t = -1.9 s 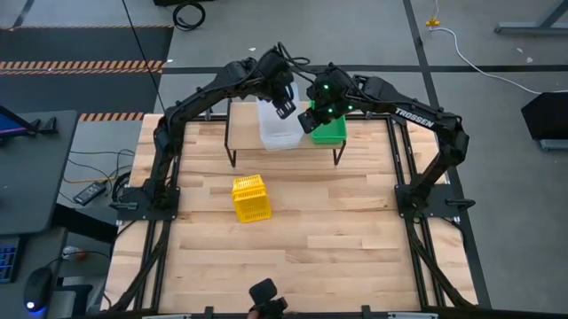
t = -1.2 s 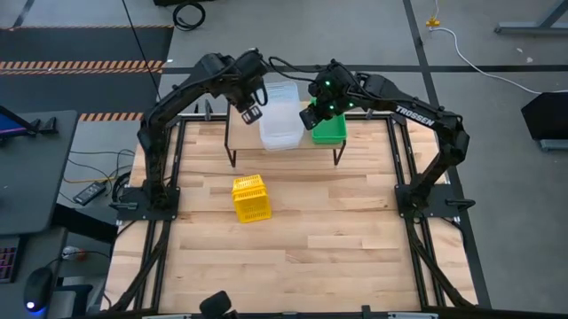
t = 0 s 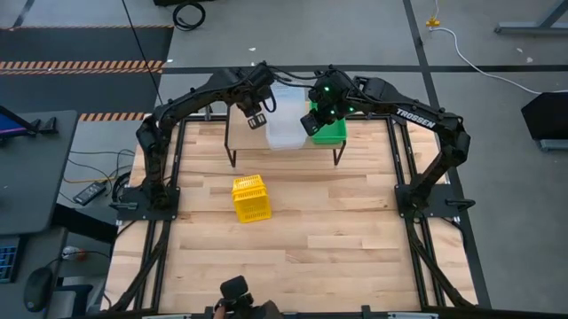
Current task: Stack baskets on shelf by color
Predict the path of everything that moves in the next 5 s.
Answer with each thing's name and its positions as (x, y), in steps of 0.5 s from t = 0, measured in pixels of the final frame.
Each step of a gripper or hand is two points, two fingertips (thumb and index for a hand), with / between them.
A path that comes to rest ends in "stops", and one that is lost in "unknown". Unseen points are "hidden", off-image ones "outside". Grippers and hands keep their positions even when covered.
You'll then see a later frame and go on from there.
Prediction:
yellow plastic basket: (251, 198) (251, 198) (251, 198) (251, 198) (251, 198) (251, 198) (250, 197) (248, 195) (248, 190) (249, 183) (248, 180)
robot's left gripper: (253, 106)/(256, 111) (251, 104)/(253, 109) (245, 100)/(248, 105) (257, 139)/(261, 147) (241, 186)/(245, 202) (235, 190)/(242, 209) (238, 192)/(243, 210) (229, 176)/(234, 193) (252, 162)/(255, 178) (248, 155)/(252, 167) (252, 177)/(257, 188)
robot's right gripper: (304, 124)/(306, 123) (304, 121)/(306, 120) (310, 111)/(313, 108) (324, 119)/(328, 114) (334, 139)/(338, 133) (340, 150)/(344, 143) (340, 141)/(345, 134) (340, 136)/(346, 129) stops

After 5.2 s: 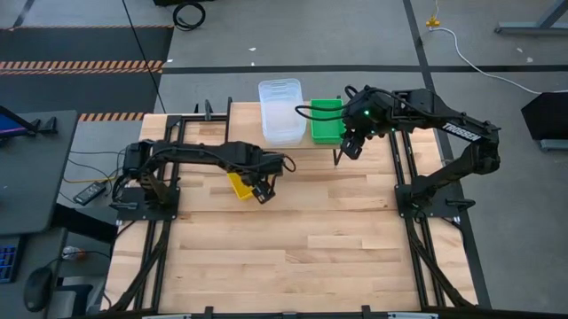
yellow plastic basket: (247, 179) (245, 176) (243, 175) (247, 179) (251, 178) (245, 154) (238, 133) (235, 120) (240, 118) stops
robot's left gripper: (254, 178)/(261, 189) (249, 189)/(257, 201) (244, 193)/(251, 204) (250, 206)/(251, 206) (252, 211)/(252, 211) (249, 187)/(250, 188) (235, 156)/(235, 157) (231, 144)/(231, 145) (234, 139)/(234, 140) (238, 137)/(238, 138) (235, 135)/(235, 135)
robot's right gripper: (340, 136)/(345, 128) (342, 142)/(346, 134) (342, 142)/(346, 134) (346, 144)/(350, 136) (353, 150)/(358, 142) (353, 150)/(357, 142) (358, 147)/(362, 138) (362, 143)/(366, 135) stops

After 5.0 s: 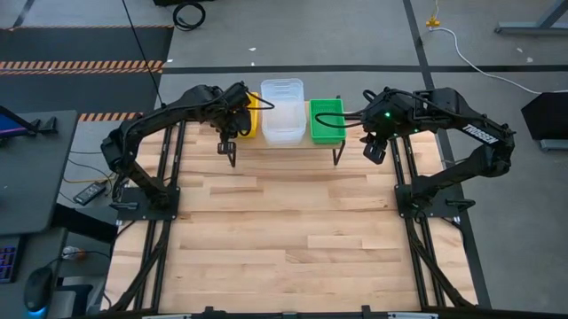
robot's left gripper: (235, 134)/(235, 135) (237, 141)/(237, 143) (238, 133)/(238, 136) (245, 129)/(246, 133) (238, 146)/(238, 147) (238, 137)/(239, 145) (235, 131)/(235, 141) (233, 136)/(234, 144) (227, 122)/(230, 129) (219, 140)/(220, 141) (217, 151)/(217, 151)
robot's right gripper: (361, 141)/(364, 132) (360, 140)/(364, 131) (360, 140)/(364, 131) (369, 132)/(373, 126) (371, 133)/(374, 128) (371, 133)/(374, 128) (371, 133)/(374, 128) (371, 129)/(375, 124) (373, 124)/(377, 120) (356, 138)/(356, 138) (348, 150)/(348, 150)

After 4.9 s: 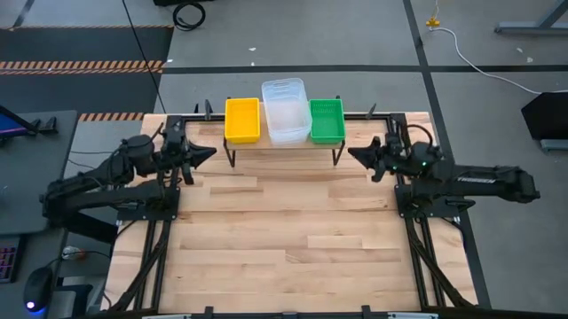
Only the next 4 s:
human hand: outside outside outside outside outside (15, 313)/(31, 287) (10, 303)/(25, 280) stops
robot's left gripper: (218, 149)/(218, 149) (220, 155)/(220, 155) (223, 169)/(223, 169) (227, 178)/(227, 180) stops
robot's right gripper: (348, 147)/(348, 147) (348, 158)/(348, 158) (344, 165)/(344, 165) stops

